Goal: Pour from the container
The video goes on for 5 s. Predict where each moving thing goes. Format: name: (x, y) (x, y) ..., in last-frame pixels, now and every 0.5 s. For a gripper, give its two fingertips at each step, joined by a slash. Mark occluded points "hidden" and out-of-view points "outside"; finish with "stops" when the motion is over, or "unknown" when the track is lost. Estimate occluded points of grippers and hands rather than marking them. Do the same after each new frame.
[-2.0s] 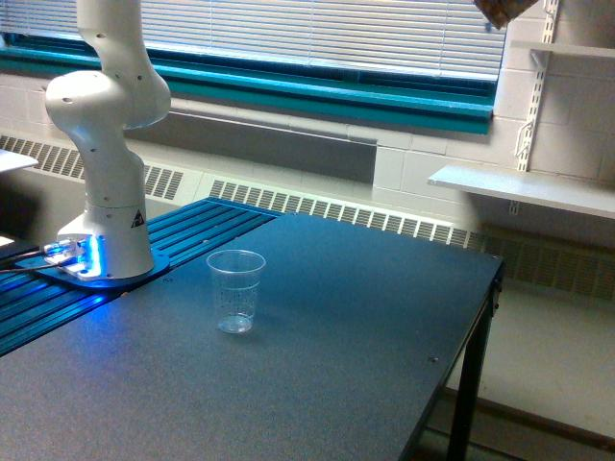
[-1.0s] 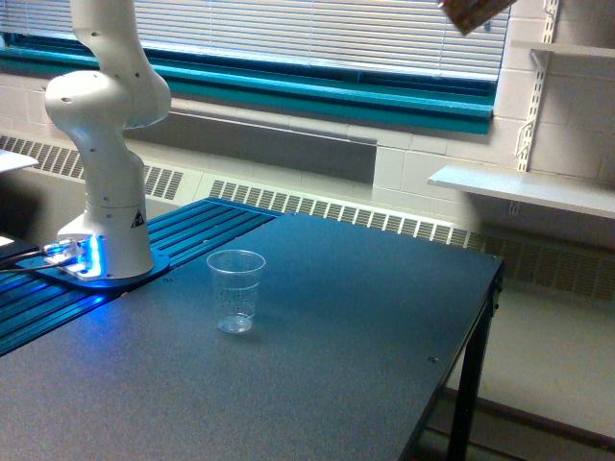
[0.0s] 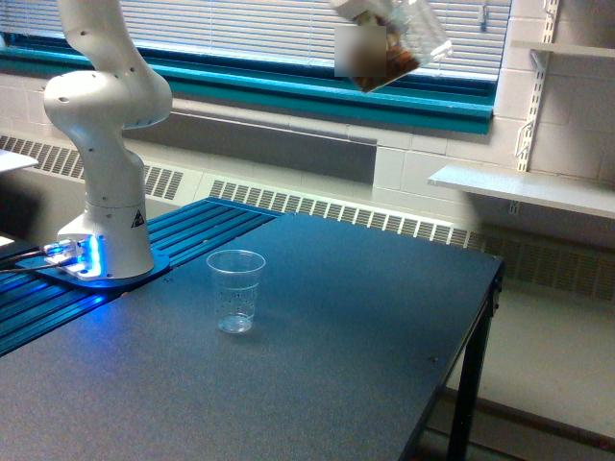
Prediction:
clear plastic container: (394, 42) (365, 61) (337, 81) (311, 98) (297, 107) (283, 116) (271, 124) (260, 132) (250, 141) (242, 148) (238, 153)
pile of almonds: (379, 61) (350, 79) (321, 96) (295, 112) (281, 119) (267, 126) (259, 134) (252, 141) (245, 150) (241, 159) (238, 164)
gripper: (386, 62)/(388, 63) (347, 89)/(349, 90) (318, 112)/(321, 112) (301, 113)/(303, 113) (288, 120)/(290, 119) (274, 131)/(276, 130) (262, 138)/(265, 137) (251, 145)/(255, 144) (240, 152)/(243, 151) (230, 158)/(234, 157) (228, 163)/(232, 161)

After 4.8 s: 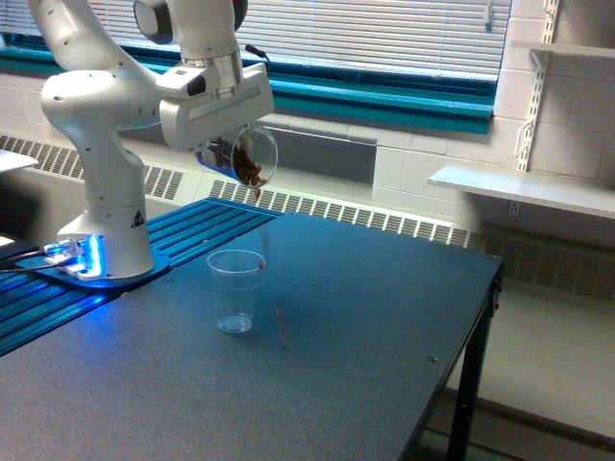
clear plastic container: (238, 152) (237, 156) (234, 159) (228, 162) (224, 165) (222, 167) (220, 170) (218, 173) (216, 176) (214, 178) (211, 183)
pile of almonds: (239, 163) (237, 166) (234, 170) (228, 174) (223, 177) (220, 178) (218, 182) (221, 219) (235, 318) stops
gripper: (229, 161)/(232, 159) (227, 165)/(231, 164) (225, 166)/(228, 165) (219, 168)/(222, 166) (214, 169)/(218, 168) (212, 171)/(216, 169) (210, 173)/(214, 172) (207, 176)/(211, 174) (206, 178)/(210, 177) (203, 180)/(207, 179) (198, 183)/(202, 182)

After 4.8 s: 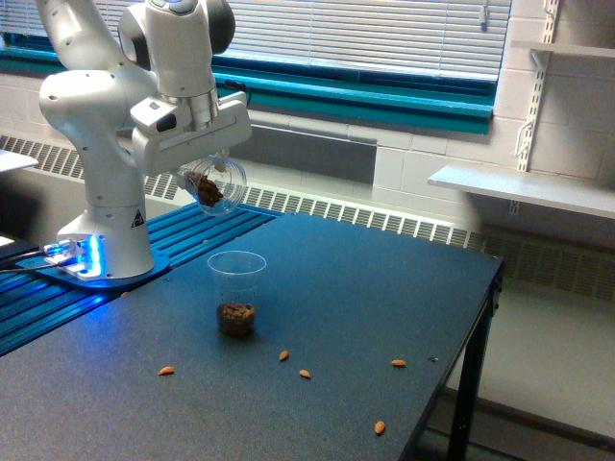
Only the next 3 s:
clear plastic container: (212, 181) (209, 186) (206, 191) (209, 196) (213, 201) (217, 204) (219, 204)
gripper: (201, 182)/(205, 180) (197, 186)/(201, 184) (195, 191)/(199, 190) (196, 197)/(200, 196) (200, 201)/(204, 199) (202, 204)/(206, 202) (205, 200)/(209, 199)

